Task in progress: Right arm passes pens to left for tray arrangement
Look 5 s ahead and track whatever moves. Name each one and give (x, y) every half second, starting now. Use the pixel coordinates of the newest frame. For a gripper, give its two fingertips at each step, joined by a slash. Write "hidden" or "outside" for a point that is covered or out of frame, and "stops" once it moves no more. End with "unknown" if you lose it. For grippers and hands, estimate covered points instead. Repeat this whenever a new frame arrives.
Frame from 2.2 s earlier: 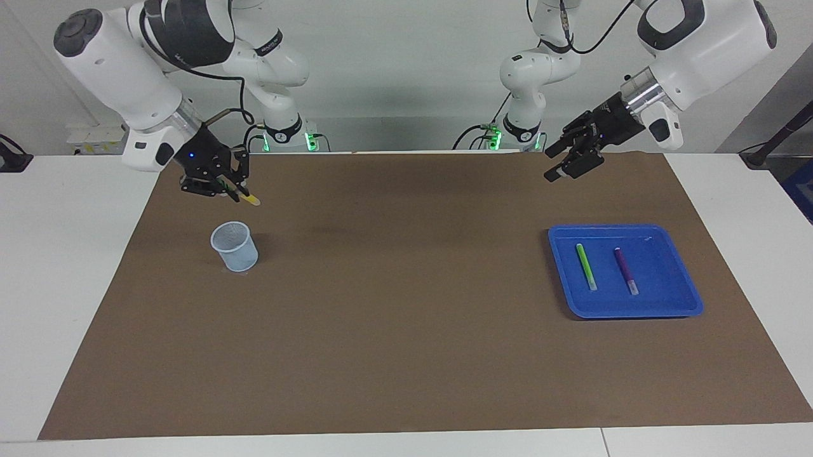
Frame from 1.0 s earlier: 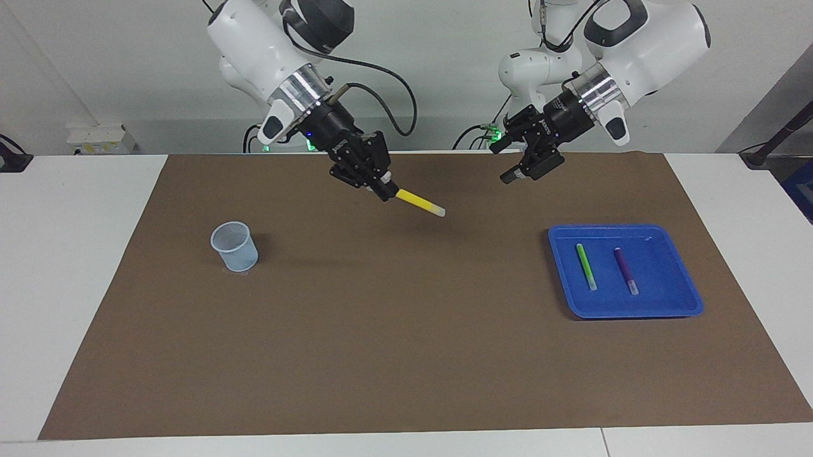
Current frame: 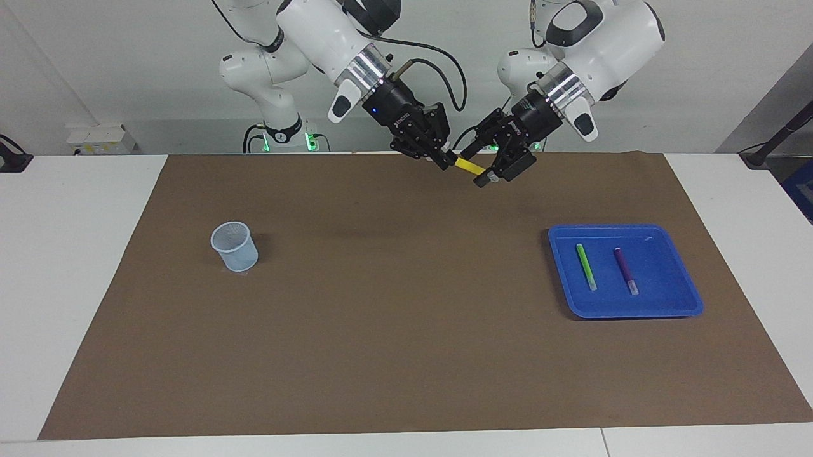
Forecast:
yellow pen: (473, 169) (473, 169) (473, 168) (473, 165) (476, 162) (476, 161) (476, 159) (497, 157) (528, 156) (558, 155) (602, 164)
robot's left gripper: (478, 183)/(465, 157) (466, 182)/(455, 158) (469, 179)/(458, 158) (467, 176)/(461, 165) (471, 174)/(468, 168) (471, 174)/(468, 168) (471, 173)/(468, 167) (469, 167)/(467, 162) (488, 167)/(489, 162) (538, 162)/(543, 160) (597, 168)/(604, 168)
robot's right gripper: (449, 167)/(455, 163) (449, 167)/(455, 163) (449, 167)/(455, 163) (449, 167)/(455, 163) (452, 163)/(458, 159) (452, 162)/(458, 158) (450, 163)/(458, 158) (421, 174)/(453, 155) (329, 197)/(368, 184) (250, 192)/(292, 182) (198, 174)/(243, 164)

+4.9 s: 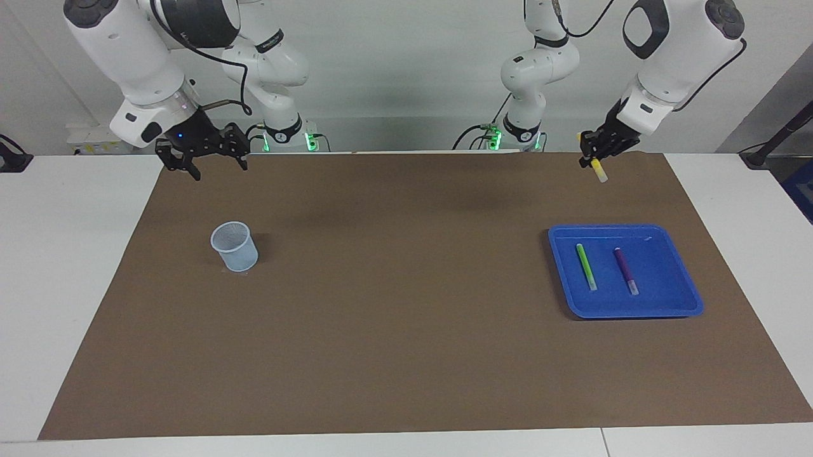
yellow pen: (593, 159) (625, 179) (645, 210) (643, 233) (643, 248) (644, 255) stops
robot's left gripper: (583, 165)/(589, 165) (616, 182)/(623, 182) (637, 215)/(644, 215) (635, 240)/(642, 240) (635, 256)/(641, 256) (639, 261)/(645, 261) (641, 265)/(650, 265) (630, 266)/(660, 265) (639, 260)/(672, 259) (647, 240)/(683, 239) (643, 223)/(681, 219)
robot's right gripper: (201, 177)/(244, 167) (203, 176)/(249, 166) (192, 187)/(239, 178) (192, 179)/(238, 171) (186, 179)/(232, 171) stops

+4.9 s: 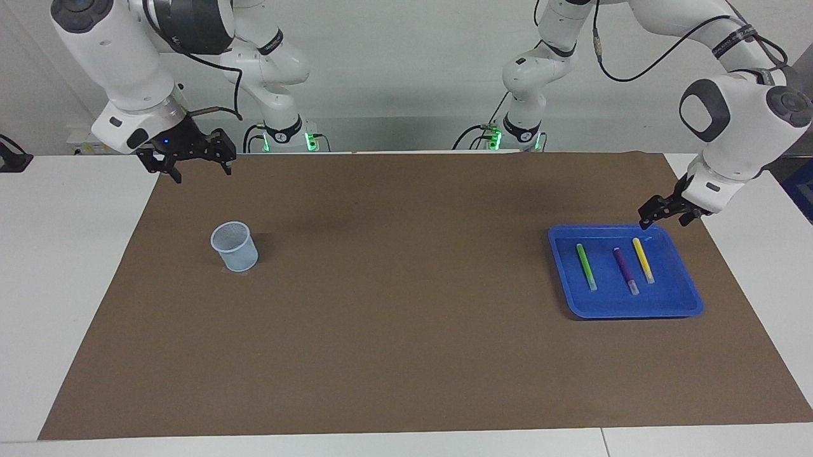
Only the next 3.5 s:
robot's left gripper: (645, 227)/(682, 223) (635, 202)/(675, 196) (634, 178)/(674, 171) (638, 166)/(679, 160) (620, 165)/(661, 162) (604, 168)/(645, 167) stops

